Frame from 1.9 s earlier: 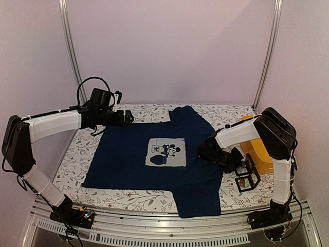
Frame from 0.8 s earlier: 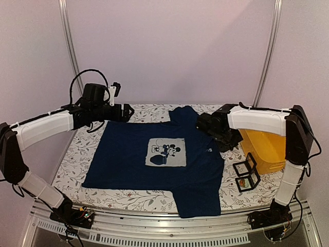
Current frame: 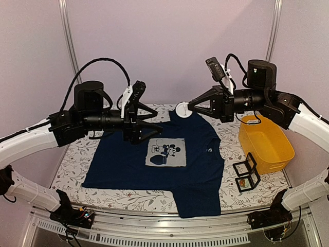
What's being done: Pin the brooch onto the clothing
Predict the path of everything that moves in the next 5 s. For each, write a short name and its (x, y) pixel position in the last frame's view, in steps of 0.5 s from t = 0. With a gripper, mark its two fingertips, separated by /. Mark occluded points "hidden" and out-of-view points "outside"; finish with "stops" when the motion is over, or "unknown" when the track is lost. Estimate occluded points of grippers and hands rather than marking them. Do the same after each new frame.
round brooch: (184, 110) (180, 115) (179, 118) (179, 115) (178, 113) (178, 119) (180, 125) (180, 126) (180, 126) (189, 130) (198, 140)
robot's left gripper: (157, 114)/(163, 129) (172, 115)/(173, 126) (177, 122)/(177, 123) (177, 118)/(177, 118) (177, 120)/(177, 120) (176, 125)/(176, 125) (178, 129)/(178, 129) (178, 129)/(178, 129) (178, 129)/(178, 129) (174, 121)/(178, 132) (117, 164)/(126, 165)
robot's right gripper: (188, 107)/(188, 107) (183, 113)/(183, 113) (182, 116)/(182, 116) (180, 124)/(179, 119) (178, 121)/(177, 120) (176, 126)/(176, 124) (188, 141)/(184, 128) (190, 126)/(189, 119) (184, 125)/(184, 123) (184, 124)/(184, 124) (202, 146)/(202, 146)

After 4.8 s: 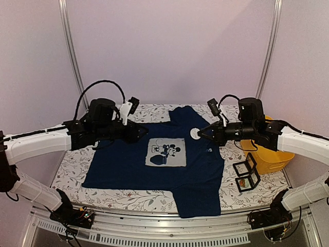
round brooch: (195, 133) (201, 148) (203, 152) (207, 147) (204, 147) (198, 150) (191, 158) (190, 159) (190, 162) (189, 161) (188, 159)
robot's left gripper: (141, 128)/(148, 132) (108, 169)/(116, 167) (111, 157)/(121, 156) (183, 157)/(189, 165) (185, 164)/(186, 166) (185, 166)/(185, 166) (187, 165)/(187, 165) (186, 164)/(186, 164) stops
robot's right gripper: (198, 134)/(198, 134) (205, 151)/(205, 151) (205, 152)/(205, 152) (209, 146)/(209, 146) (207, 146)/(207, 146) (201, 149)/(201, 149) (194, 156)/(194, 156) (192, 158)/(192, 158) (192, 163)/(192, 163) stops

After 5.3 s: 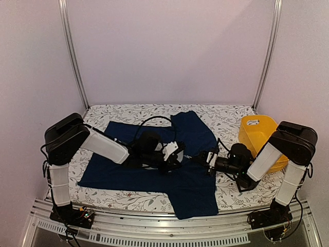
round brooch: (188, 157) (190, 158) (187, 164) (186, 168) (185, 168) (185, 159) (184, 157) (184, 161) (184, 165) (184, 169) (183, 170)
robot's left gripper: (181, 165)/(181, 165) (180, 169)/(180, 169) (180, 168)/(180, 168) (181, 166)/(181, 166) (180, 167)/(180, 167) (175, 160)/(178, 170) (176, 168)/(176, 169) stops
robot's right gripper: (191, 158)/(191, 158) (191, 158)/(191, 158) (188, 166)/(188, 166) (188, 169)/(188, 169) (187, 169)/(187, 169) (189, 161)/(189, 161) (187, 158)/(187, 158) (185, 161)/(185, 161) (186, 165)/(186, 165) (185, 171)/(185, 171) (185, 171)/(185, 171)

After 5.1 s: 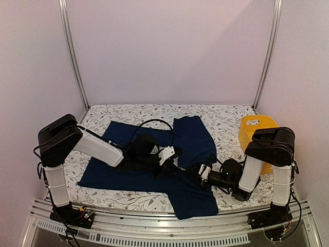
robot's left gripper: (177, 170)/(177, 170) (178, 168)/(179, 171) (176, 161)/(177, 171) (177, 164)/(178, 167) (178, 167)/(178, 168) stops
robot's right gripper: (184, 171)/(184, 171) (184, 169)/(184, 169) (185, 167)/(185, 167) (185, 167)/(185, 167) (185, 167)/(185, 167) (187, 171)/(189, 162) (186, 171)/(188, 167) (187, 167)/(187, 167) (187, 169)/(188, 165) (184, 171)/(186, 156) (181, 169)/(181, 165)

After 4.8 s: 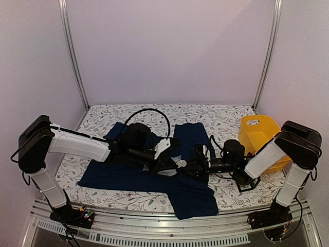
round brooch: (181, 164) (181, 164) (181, 162) (181, 161) (181, 161) (181, 162) (181, 162) (181, 162) (180, 162) (181, 166) (183, 176)
robot's left gripper: (177, 167)/(177, 167) (177, 167)/(177, 167) (177, 166)/(177, 166) (178, 164)/(178, 164) (177, 164)/(177, 164) (177, 165)/(177, 165) (177, 165)/(177, 165) (177, 164)/(177, 164) (177, 164)/(177, 164) (176, 166)/(176, 166) (184, 183)/(184, 190)
robot's right gripper: (182, 170)/(182, 164) (181, 168)/(181, 165) (181, 165)/(181, 164) (182, 162)/(182, 160) (185, 161)/(186, 158) (183, 165)/(184, 157) (182, 164)/(183, 159) (181, 162)/(182, 158) (183, 161)/(184, 159) (190, 162)/(192, 155) (194, 155)/(198, 148)

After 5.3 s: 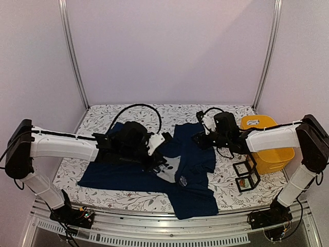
round brooch: (184, 181) (185, 178) (188, 159) stops
navy Mickey Mouse T-shirt: (159, 166) (159, 164) (159, 156) stops
robot's left gripper: (162, 157)/(165, 162) (120, 164)/(125, 164) (118, 158)/(123, 157) (112, 144)/(119, 144) (120, 146)/(130, 148) (121, 146)/(130, 147) (121, 146)/(131, 148) (122, 146)/(131, 148) (123, 147)/(132, 149) stops
robot's right gripper: (193, 138)/(197, 136) (200, 142)/(204, 141) (199, 123)/(203, 122) (203, 123)/(208, 121) (229, 173)/(235, 170) (238, 183)/(242, 180) (241, 183)/(244, 181) (241, 185)/(246, 181) (242, 184)/(245, 181) (245, 182)/(248, 180) (247, 182)/(247, 182)

